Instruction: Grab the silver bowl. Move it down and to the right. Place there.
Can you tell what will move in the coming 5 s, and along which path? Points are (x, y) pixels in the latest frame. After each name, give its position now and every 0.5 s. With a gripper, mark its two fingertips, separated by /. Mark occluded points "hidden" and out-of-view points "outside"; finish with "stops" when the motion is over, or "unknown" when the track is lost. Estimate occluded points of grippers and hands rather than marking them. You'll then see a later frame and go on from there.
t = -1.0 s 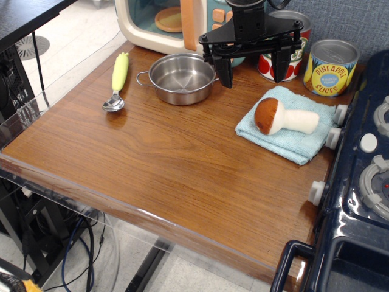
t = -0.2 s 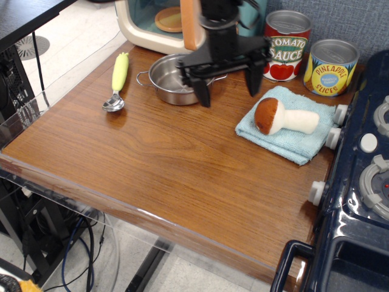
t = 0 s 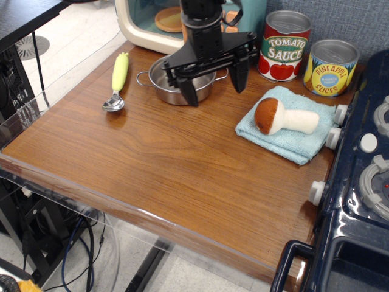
silver bowl: (182, 79) (182, 79) (182, 79) (182, 79) (182, 79) (182, 80) (180, 76) (208, 85) (237, 133) (247, 169) (244, 181)
black robot gripper: (194, 106)/(239, 92) (168, 100)/(204, 79) (149, 99)/(174, 72) (158, 105)/(176, 81) (168, 109)/(179, 91) (170, 103)/(176, 92) (167, 96)/(173, 85) (186, 112)/(192, 101) (210, 161)/(218, 150) (219, 199)/(228, 189) (214, 214)/(230, 201)

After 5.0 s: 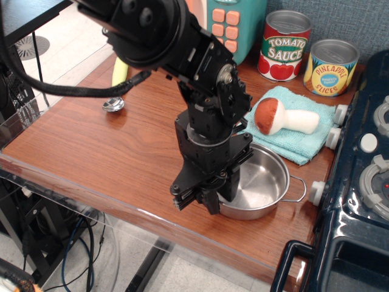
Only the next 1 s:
black robot gripper: (214, 214)/(230, 201) (203, 205)/(242, 175) (202, 174)/(246, 140)

